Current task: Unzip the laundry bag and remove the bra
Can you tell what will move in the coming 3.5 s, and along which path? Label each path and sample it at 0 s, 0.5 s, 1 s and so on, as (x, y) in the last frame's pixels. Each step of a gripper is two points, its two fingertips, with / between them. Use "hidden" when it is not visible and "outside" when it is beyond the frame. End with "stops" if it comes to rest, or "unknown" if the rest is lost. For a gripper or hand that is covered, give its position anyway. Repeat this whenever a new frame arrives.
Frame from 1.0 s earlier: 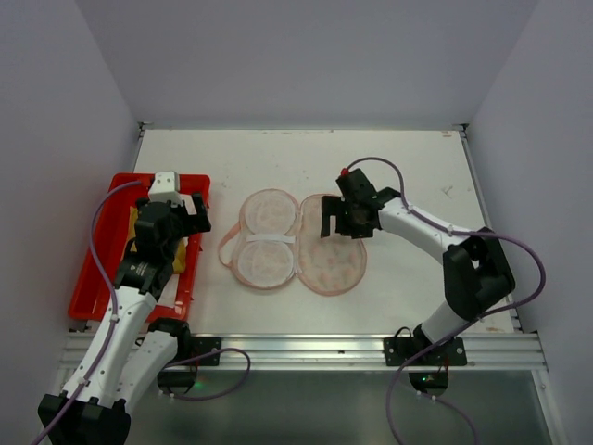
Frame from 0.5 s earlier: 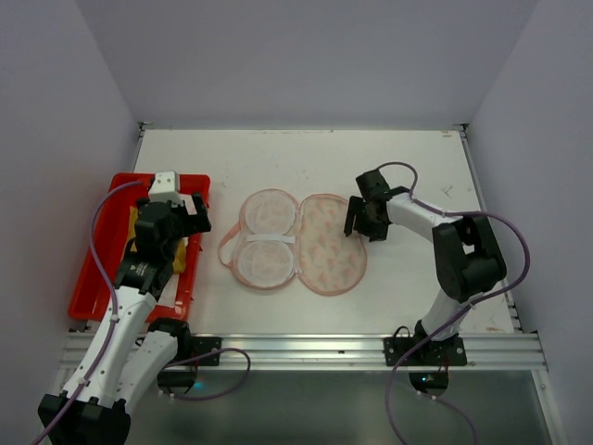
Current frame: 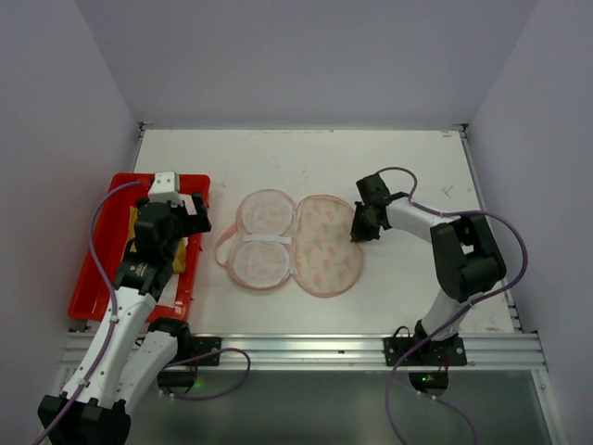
pink floral mesh laundry bag: (296, 243) (334, 230) stops
robot's left gripper: (170, 211)/(205, 208) (172, 211)/(206, 208) (172, 212)/(207, 209) (173, 213)/(207, 210) (157, 198)/(194, 193) (85, 215)/(130, 206) (64, 255)/(105, 247) (65, 263)/(105, 255)
robot's right gripper: (353, 239)/(353, 239) (379, 201)/(379, 201) (333, 203)/(333, 203) (302, 228)/(316, 232) (327, 172)/(356, 178) (438, 200)/(472, 210) (479, 258)/(511, 262) (481, 267)/(513, 270)

